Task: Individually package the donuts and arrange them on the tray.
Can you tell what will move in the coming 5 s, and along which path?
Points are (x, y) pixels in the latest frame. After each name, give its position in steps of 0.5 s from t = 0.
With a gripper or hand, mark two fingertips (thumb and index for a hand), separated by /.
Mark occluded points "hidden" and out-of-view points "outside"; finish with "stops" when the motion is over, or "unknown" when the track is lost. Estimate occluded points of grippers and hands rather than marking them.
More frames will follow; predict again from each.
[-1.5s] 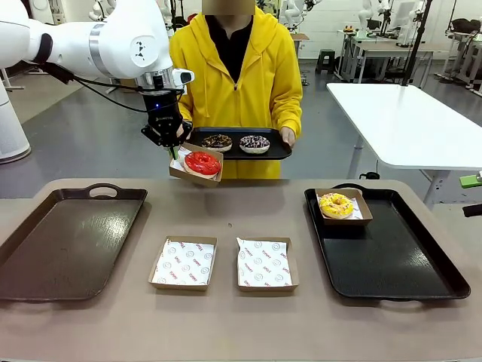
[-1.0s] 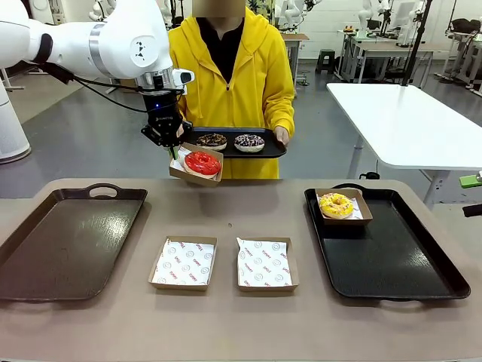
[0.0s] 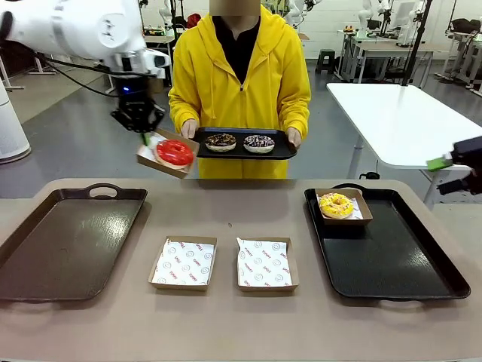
red glazed donut: (174, 154) (150, 163) (127, 173) (107, 181) (106, 182) (93, 190) (86, 199) (86, 201) (88, 201) (100, 204) (105, 209)
paper-lined cardboard box: (167, 153) (143, 162) (119, 171) (99, 179) (98, 180) (84, 189) (77, 198) (77, 199) (79, 200) (92, 203) (98, 208)
robot's left gripper: (145, 143)/(144, 143) (94, 154)/(94, 154) (77, 172)/(77, 172) (77, 172)/(77, 172) (77, 172)/(77, 172) (63, 181)/(62, 181) (56, 192)/(56, 192) (57, 191)/(57, 191) (59, 192)/(59, 192) (71, 196)/(71, 196) (78, 202)/(77, 202)
robot's right gripper: (437, 190)/(424, 167) (373, 193)/(347, 181) (344, 210)/(316, 203) (344, 211)/(315, 202) (344, 211)/(315, 203) (327, 234)/(292, 231) (317, 258)/(279, 255) (315, 260)/(276, 256) (315, 260)/(277, 256) (316, 265)/(278, 261) (312, 266)/(275, 264)

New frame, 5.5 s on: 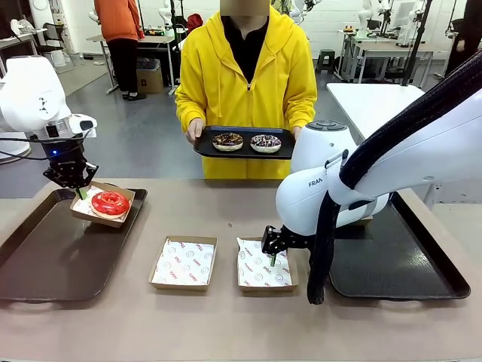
paper-lined cardboard box: (267, 264) (267, 264) (266, 264) (266, 264) (265, 263) (267, 234) (262, 205) (252, 190) (249, 184) stops
dark donut with white drizzle: (265, 143) (265, 143) (265, 143) (265, 143) (264, 143) (263, 143) (262, 142) (261, 142) (260, 141) (256, 141) (246, 148)
hand on the left: (197, 137)/(196, 145) (198, 137)/(196, 145) (198, 137)/(196, 145) (198, 137)/(196, 145) (197, 136)/(195, 144) (196, 135)/(194, 144) (195, 134)/(192, 145) (205, 128)/(204, 132) (247, 137)/(267, 130) (247, 142)/(266, 141) (236, 148)/(260, 148)
robot's left gripper: (82, 198)/(82, 198) (89, 199)/(81, 199) (97, 195)/(71, 197) (97, 194)/(71, 196) (99, 191)/(68, 194) (60, 172)/(32, 187) outside outside outside stops
robot's right gripper: (310, 266)/(274, 264) (304, 269)/(279, 267) (297, 270)/(283, 269) (291, 269)/(290, 269) (291, 268)/(290, 268) (294, 239)/(293, 239) (293, 205)/(292, 205) (280, 193)/(279, 193) (276, 186)/(275, 186) stops

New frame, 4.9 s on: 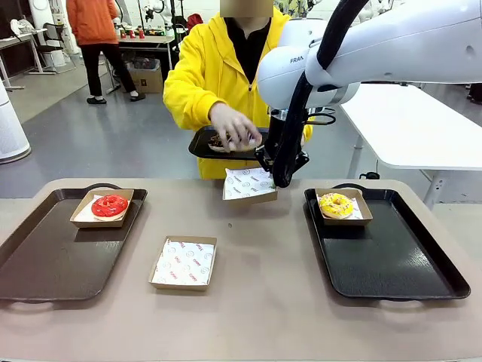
paper-lined cardboard box: (250, 184) (250, 185) (250, 186) (250, 186) (255, 183) (315, 183) (355, 189) (367, 205) (375, 217) stops
dark donut with white drizzle: (245, 140) (249, 179) (249, 183) (249, 183) (252, 181) (309, 182) (348, 190) (359, 205) (367, 217) stops
chocolate donut with sprinkles: (223, 143) (224, 146) (225, 146) (218, 144) (209, 143) (209, 143) (211, 143) (217, 141) (221, 140) stops
small black serving tray: (242, 144) (244, 146) (244, 146) (237, 145) (229, 145) (229, 145) (232, 144) (237, 143) (242, 143) stops
hand on the left: (234, 142)/(260, 140) (242, 174)/(258, 179) (215, 145)/(231, 147) (188, 136)/(185, 144) (182, 137)/(178, 144) (181, 138)/(178, 145) (183, 137)/(181, 144) (189, 136)/(186, 143) (194, 134)/(191, 142) stops
hand on the right: (295, 141)/(299, 149) (297, 143)/(301, 150) (297, 143)/(300, 150) (288, 142)/(292, 149) (280, 142)/(284, 149) (281, 142)/(285, 149) (284, 142)/(287, 149) (289, 141)/(292, 148) (294, 140)/(296, 148) stops
robot's left gripper: outside outside outside outside outside outside (61, 170)/(29, 189) (100, 196)/(65, 208) (152, 226)/(116, 231) (158, 233)/(122, 237) (157, 232)/(121, 236)
robot's right gripper: (276, 186)/(275, 186) (276, 186)/(275, 186) (276, 186)/(275, 186) (276, 186)/(275, 186) (280, 183)/(279, 183) (344, 174)/(343, 174) (390, 193)/(390, 193) (397, 209)/(396, 208) (402, 217)/(401, 217) stops

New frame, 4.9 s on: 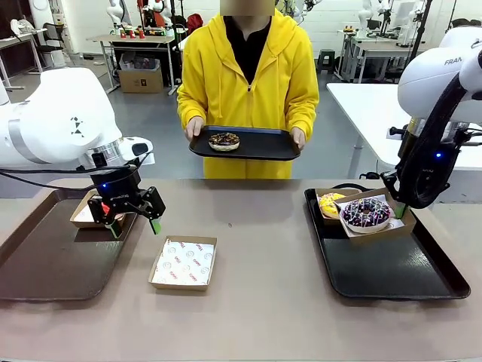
paper-lined cardboard box: (374, 216) (378, 219) (382, 223) (386, 230) (389, 241) (390, 244) (392, 247) (395, 253) stops
paper-lined cardboard box: (184, 263) (184, 263) (184, 263) (184, 263) (184, 263) (184, 263) (184, 263) (184, 263) (184, 263) (185, 248) (189, 215)
dark donut with white drizzle: (366, 216) (370, 219) (374, 223) (378, 231) (382, 241) (383, 244) (385, 247) (387, 253) stops
robot's left gripper: (157, 232)/(121, 236) (158, 232)/(122, 235) (168, 233)/(133, 235) (174, 245)/(137, 245) (175, 246)/(138, 246) (175, 250)/(139, 249) (168, 260)/(151, 260) (164, 259)/(159, 259) (163, 258)/(161, 258) (163, 254)/(163, 254) (160, 202)/(160, 202)
robot's right gripper: (401, 215)/(400, 215) (401, 216)/(400, 216) (411, 222)/(410, 222) (408, 229)/(407, 229) (415, 241)/(414, 241) (417, 246)/(416, 246) (426, 247)/(409, 245) (429, 250)/(408, 247) (439, 248)/(401, 243) (438, 242)/(399, 235) (473, 217)/(451, 189)

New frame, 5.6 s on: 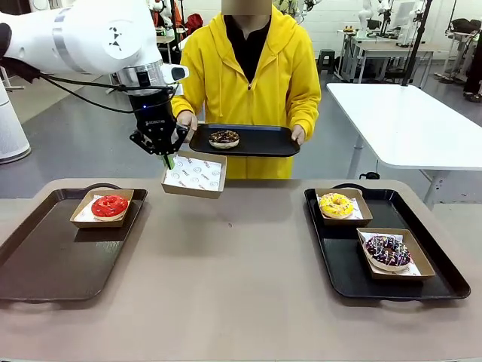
paper-lined cardboard box: (194, 174) (196, 171) (196, 172) (197, 172) (197, 174) (197, 174) (188, 173) (121, 188) (76, 213) (65, 221) (61, 225)
chocolate donut with sprinkles: (224, 139) (224, 139) (224, 119) (212, 152) (201, 172) (202, 175) (194, 174) (131, 190) (88, 216) (76, 225) (72, 228)
small black serving tray: (244, 140) (243, 140) (243, 140) (243, 141) (243, 143) (241, 144) (232, 144) (228, 145) (231, 146) (260, 139) (295, 130)
hand on the left: (194, 129)/(189, 139) (226, 137)/(241, 134) (227, 118)/(242, 120) (217, 149)/(234, 151) (221, 165)/(214, 176) (195, 139)/(190, 149) (183, 135)/(180, 144) (179, 137)/(176, 145) (180, 140)/(178, 147) (213, 137)/(214, 145) (254, 133)/(258, 141)
hand on the right: (294, 139)/(297, 146) (293, 138)/(296, 146) (292, 139)/(295, 146) (292, 139)/(295, 146) (292, 140)/(295, 147) (291, 141)/(295, 148) (282, 142)/(285, 149) (278, 143)/(281, 149) (280, 141)/(284, 149) (300, 130)/(303, 137) (321, 117)/(325, 121)
robot's left gripper: (171, 166)/(171, 166) (173, 164)/(173, 164) (174, 164)/(174, 164) (174, 164)/(174, 164) (174, 164)/(174, 164) (174, 164)/(174, 164) (171, 163)/(170, 163) (97, 170)/(96, 170) (51, 204)/(51, 204) (37, 216)/(37, 216) (37, 216)/(37, 216)

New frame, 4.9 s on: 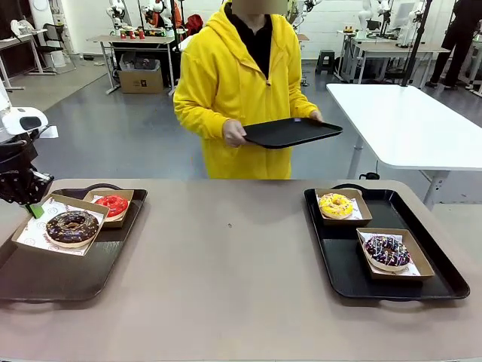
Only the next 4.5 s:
paper-lined cardboard box: (61, 225) (61, 226) (59, 234) (57, 246) (60, 253) (62, 256) (63, 258) stops
chocolate donut with sprinkles: (72, 228) (72, 229) (70, 237) (68, 249) (70, 256) (71, 257) stops
small black serving tray: (288, 132) (318, 122) (343, 116) (371, 119) (398, 127) (402, 130) (406, 133) (409, 136) stops
hand on the left: (245, 134)/(249, 143) (289, 128)/(292, 134) (331, 124)/(335, 131) (367, 127)/(372, 134) (397, 134)/(405, 142) (405, 139)/(413, 147) (413, 144)/(421, 152) (419, 148)/(428, 156) stops
hand on the right: (319, 120)/(321, 125) (327, 106)/(335, 108) (335, 100)/(345, 98) (350, 103)/(359, 100) (371, 112)/(380, 106) (375, 116)/(383, 109) (379, 120)/(387, 113) (383, 123)/(390, 116) stops
robot's left gripper: (37, 216)/(37, 216) (37, 216)/(37, 216) (36, 223)/(36, 223) (32, 237)/(32, 237) (37, 244)/(36, 244) (56, 242)/(28, 242) (58, 240)/(27, 240) (60, 239)/(28, 240) (42, 202)/(25, 215) outside

